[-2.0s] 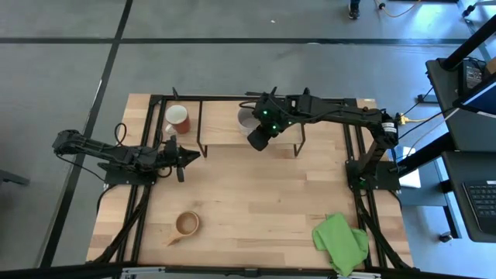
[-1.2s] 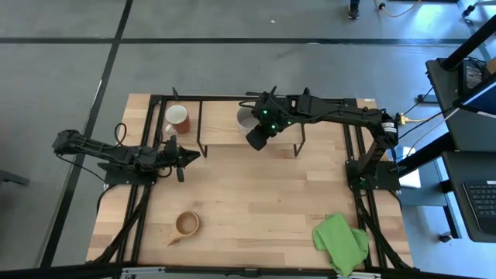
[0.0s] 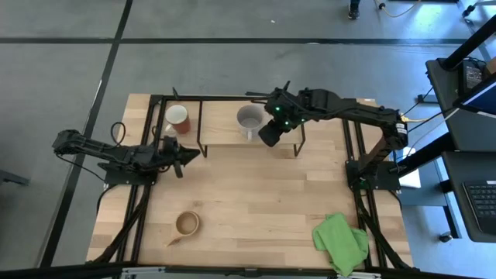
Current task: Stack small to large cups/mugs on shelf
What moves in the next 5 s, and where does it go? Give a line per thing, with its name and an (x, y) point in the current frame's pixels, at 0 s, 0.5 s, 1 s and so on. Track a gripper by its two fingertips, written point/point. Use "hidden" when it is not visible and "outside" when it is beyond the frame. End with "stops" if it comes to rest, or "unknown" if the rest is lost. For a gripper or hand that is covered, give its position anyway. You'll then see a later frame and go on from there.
robot's left gripper: (200, 151)/(200, 152) (195, 142)/(195, 143) (178, 124)/(177, 125) (161, 110)/(162, 111) (153, 103)/(158, 106) (171, 113)/(177, 116) (174, 93)/(179, 97) (170, 93)/(175, 96) (170, 103)/(175, 105) (171, 103)/(177, 104) (170, 113)/(176, 113)
robot's right gripper: (267, 131)/(268, 130) (269, 132)/(270, 132) (269, 133)/(270, 133) (271, 128)/(271, 127) (274, 110)/(279, 105) (290, 96)/(299, 90) stops

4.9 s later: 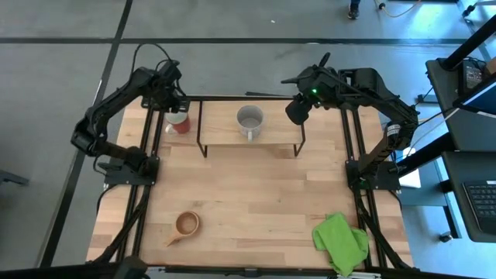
red and white mug: (178, 119) (178, 119) (178, 119) (178, 119) (178, 119) (178, 119) (178, 119) (179, 121) (180, 124) (178, 137) (179, 146)
robot's left gripper: (170, 113)/(176, 114) (159, 116)/(166, 116) (161, 116)/(168, 115) (166, 123)/(171, 121) (162, 123)/(168, 121) (163, 122)/(168, 120) (165, 120)/(166, 120) (165, 120)/(166, 120) (169, 123)/(169, 123) (167, 135)/(167, 135) (168, 141)/(168, 141)
robot's right gripper: (293, 97)/(301, 90) (292, 94)/(299, 87) (286, 90)/(293, 83) (287, 89)/(293, 81) (292, 84)/(298, 76) stops

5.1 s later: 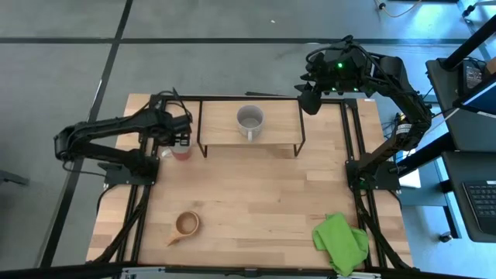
red and white mug: (179, 147) (182, 159) (192, 169) (207, 177) (215, 181) (220, 181) (225, 181) (225, 181) (223, 177) stops
robot's left gripper: (168, 143)/(168, 143) (170, 153)/(171, 153) (183, 169)/(183, 169) (197, 174)/(197, 174) (206, 174)/(206, 174) (212, 175)/(213, 175) (212, 174)/(213, 174) (212, 173)/(213, 174) (213, 172)/(214, 172) stops
robot's right gripper: (295, 87)/(300, 79) (295, 87)/(300, 79) (296, 84)/(303, 76) (298, 88)/(304, 81) (297, 100)/(303, 93) (296, 102)/(303, 95) (297, 103)/(303, 96) (298, 105)/(305, 98) (298, 105)/(305, 97) (299, 107)/(305, 100) (298, 113)/(304, 106)

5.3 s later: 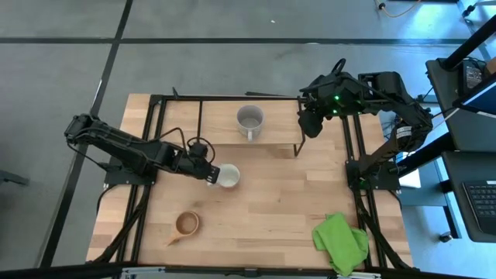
red and white mug: (228, 176) (228, 176) (228, 176) (228, 176) (236, 182) (244, 186) stops
robot's left gripper: (210, 169)/(212, 170) (204, 172)/(204, 172) (208, 176)/(208, 176) (217, 169)/(217, 169) (227, 179)/(227, 179) (236, 181)/(236, 181) (227, 181)/(227, 181) (211, 170)/(211, 170) (204, 171)/(204, 171) (196, 174)/(196, 174) (190, 173)/(190, 173)
robot's right gripper: (297, 115)/(304, 108) (295, 124)/(301, 118) (291, 147)/(291, 146) (278, 161)/(278, 161) (278, 166)/(278, 166) (278, 167)/(279, 166) (270, 177)/(273, 174) (263, 181)/(273, 174) (263, 189)/(275, 185) (255, 193)/(266, 191) (248, 185)/(259, 184)

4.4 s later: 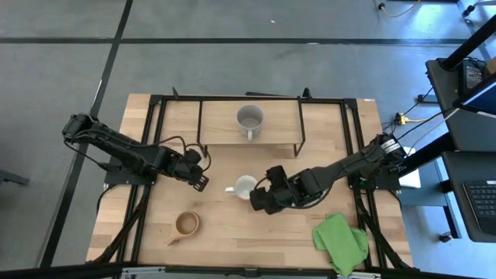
red and white mug: (246, 188) (246, 188) (246, 188) (246, 188) (248, 188) (254, 187) (262, 189) (268, 189) (273, 185) stops
robot's left gripper: (198, 175)/(198, 175) (190, 173)/(190, 173) (191, 169)/(191, 169) (191, 168)/(191, 168) (191, 168)/(191, 168) (191, 168)/(191, 168) (191, 168)/(191, 168) (191, 168)/(191, 168) (191, 168)/(191, 168) (191, 168)/(191, 168) (208, 170)/(208, 170)
robot's right gripper: (258, 195)/(269, 192) (250, 184)/(261, 183) (252, 189)/(262, 187) (254, 190)/(264, 188) (256, 191)/(263, 190) (266, 190)/(268, 189) (275, 179)/(278, 177) (274, 184)/(275, 182) (275, 176)/(277, 172) (273, 177)/(277, 169) (264, 166)/(272, 158)

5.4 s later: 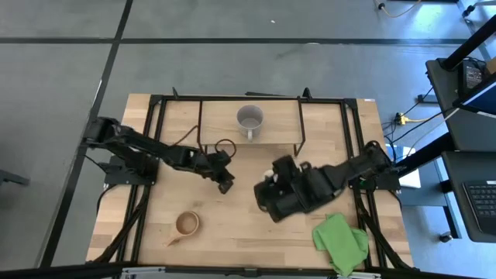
robot's left gripper: (234, 178)/(234, 178) (250, 181)/(250, 181) (264, 183)/(264, 183) (264, 193)/(264, 193) (263, 195)/(263, 195) (242, 171)/(242, 171) (222, 169)/(222, 169) (215, 168)/(215, 168) stops
robot's right gripper: (266, 177)/(276, 172) (278, 204)/(288, 201) (286, 214)/(297, 212) (291, 218)/(302, 216) (292, 208)/(302, 208) (294, 192)/(304, 193) (295, 189)/(303, 191) (290, 184)/(298, 186) (289, 186)/(297, 187) (291, 183)/(294, 183) (292, 183)/(294, 183)

